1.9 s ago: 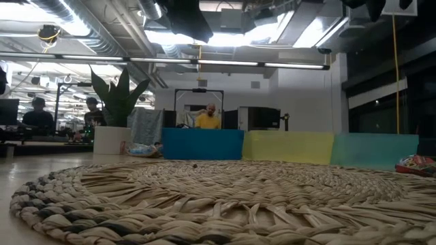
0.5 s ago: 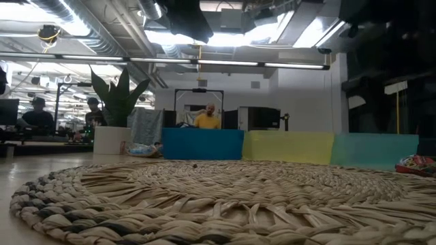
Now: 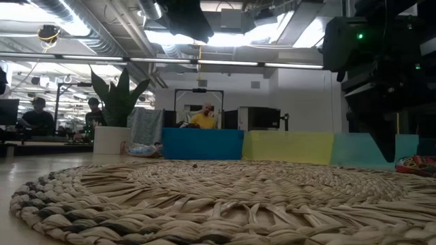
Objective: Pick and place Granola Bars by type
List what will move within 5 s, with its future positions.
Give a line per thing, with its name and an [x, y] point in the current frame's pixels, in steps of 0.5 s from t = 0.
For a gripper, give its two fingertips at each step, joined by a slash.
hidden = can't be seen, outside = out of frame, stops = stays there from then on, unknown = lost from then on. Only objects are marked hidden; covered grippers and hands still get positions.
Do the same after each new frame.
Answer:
red and green granola bar: [418, 166] [417, 167] [402, 156] [388, 144] [358, 105] [328, 63] [315, 34] [328, 36] [332, 54] [327, 75] [333, 113]
robot's right gripper: outside/[396, 162] outside/[411, 173] [432, 174]/[420, 172] [412, 156]/[404, 155] [372, 124]/[368, 125] [340, 76]/[338, 78] [324, 46]/[325, 48] [337, 39]/[338, 41] [347, 62]/[349, 62] [332, 78]/[334, 79] [344, 124]/[347, 125]

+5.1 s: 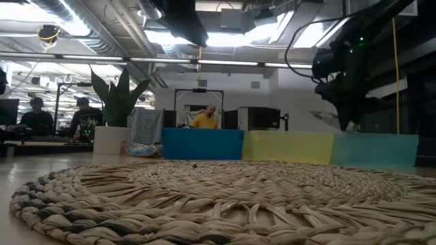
red and green granola bar: [334, 122] [339, 130] hidden hidden hidden hidden hidden hidden hidden hidden hidden
robot's right gripper: [345, 129]/[348, 130] [350, 144]/[354, 145] [350, 144]/[353, 145] [347, 143]/[357, 145] [336, 125]/[346, 128] [339, 85]/[347, 91] [388, 17]/[383, 36] outside/[430, 12] outside outside outside

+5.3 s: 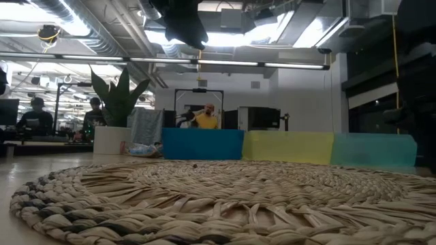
red granola bar: hidden hidden hidden [420, 144] [366, 90] [303, 53] [312, 73] [321, 94] [337, 125] [351, 135] [353, 135]
robot's right gripper: outside outside outside outside [383, 88]/[376, 93] [310, 54]/[310, 59] [324, 76]/[327, 79] [332, 91]/[337, 91] [347, 128]/[352, 128] [354, 136]/[360, 137] [355, 135]/[360, 136]

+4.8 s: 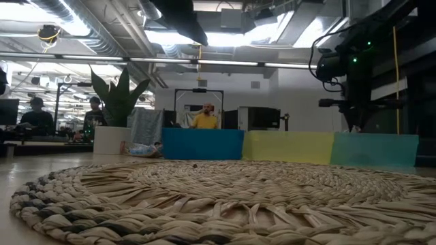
robot's left gripper: [208, 45]/[206, 42] [208, 45]/[206, 42] [208, 45]/[206, 42] [208, 44]/[206, 41] [209, 42]/[206, 38] [208, 43]/[206, 39] [206, 45]/[203, 41] [207, 44]/[203, 41] [208, 48]/[205, 45] [211, 62]/[207, 57] [211, 61]/[207, 57]
robot's right gripper: [354, 136]/[359, 136] [353, 135]/[361, 136] [342, 134]/[355, 136] [338, 131]/[348, 133] [342, 99]/[350, 104] [414, 92]/[426, 97] outside outside outside outside outside

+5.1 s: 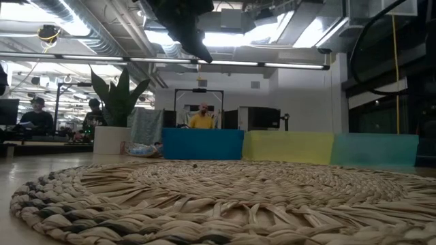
white and yellow granola bar: hidden [429, 152] [384, 106] [325, 82] [288, 71] [271, 73] [254, 75] [235, 77] [214, 84] [207, 106] [207, 123]
robot's left gripper: [211, 61]/[207, 57] [211, 61]/[208, 57] [212, 59]/[209, 54] [220, 50]/[218, 43] [206, 56]/[208, 49] [192, 16]/[193, 7] outside outside stops
robot's right gripper: outside outside [391, 114]/[396, 115] [336, 86]/[338, 88] [298, 76]/[299, 77] [291, 82]/[292, 82] [274, 76]/[275, 77] [238, 80]/[239, 81] [218, 88]/[219, 89] [214, 109]/[215, 110] [215, 130]/[215, 131]

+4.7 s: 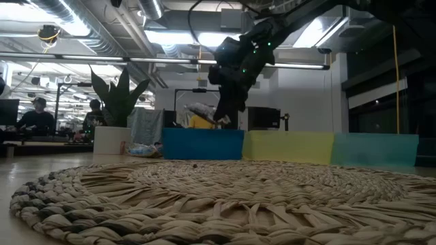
white and yellow granola bar: [207, 114] [206, 129] [208, 131] hidden hidden hidden hidden hidden hidden hidden hidden
robot's left gripper: outside outside outside outside outside outside outside outside [157, 2]/outside [144, 25]/[144, 16] [131, 76]/[130, 72]
robot's right gripper: [215, 117]/[215, 118] [215, 136]/[216, 137] [218, 139]/[219, 139] [214, 137]/[215, 137] [215, 147]/[216, 147] [215, 149]/[216, 150] [207, 137]/[209, 137] [203, 132]/[210, 136] [205, 111]/[212, 115] [211, 76]/[218, 80] [238, 58]/[244, 63]

